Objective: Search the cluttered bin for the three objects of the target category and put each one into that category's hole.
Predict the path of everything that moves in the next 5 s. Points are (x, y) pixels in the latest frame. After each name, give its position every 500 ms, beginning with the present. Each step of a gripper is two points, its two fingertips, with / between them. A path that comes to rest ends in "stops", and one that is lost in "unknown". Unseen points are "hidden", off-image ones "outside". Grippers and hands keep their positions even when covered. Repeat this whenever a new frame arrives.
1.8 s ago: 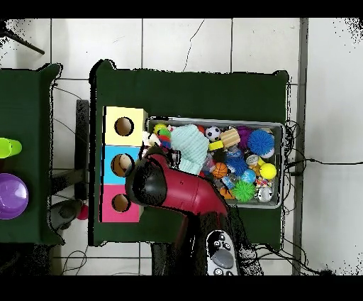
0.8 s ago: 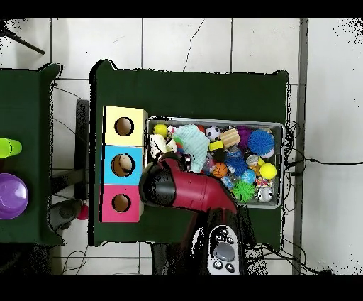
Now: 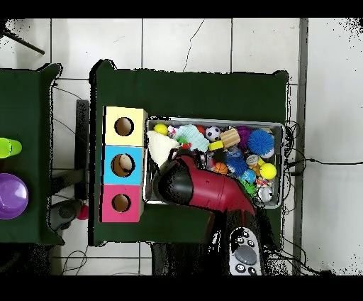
gripper: (187, 148)/(199, 149) (196, 156)/(208, 156) (210, 166)/(221, 165) (210, 173)/(221, 172) (210, 173)/(221, 173) (210, 171)/(221, 171) (206, 171)/(217, 170) (200, 178)/(211, 178) (198, 178)/(209, 178) (193, 181)/(204, 180) (193, 185)/(204, 184)

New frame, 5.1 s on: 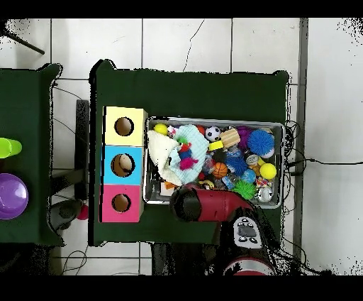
gripper: (194, 186)/(205, 185) (198, 184)/(208, 182) (203, 183)/(213, 181) (210, 180)/(216, 180) (217, 179)/(217, 179) (216, 177)/(217, 177) (209, 178)/(219, 177) (207, 175)/(217, 175) (203, 173)/(214, 173) (201, 173)/(211, 173) (192, 178)/(202, 178)

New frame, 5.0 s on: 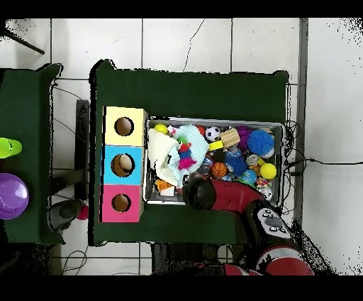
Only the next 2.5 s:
gripper: (192, 178)/(202, 178) (189, 180)/(199, 179) (192, 178)/(202, 176) (196, 176)/(206, 174) (206, 177)/(217, 175) (206, 190)/(216, 189)

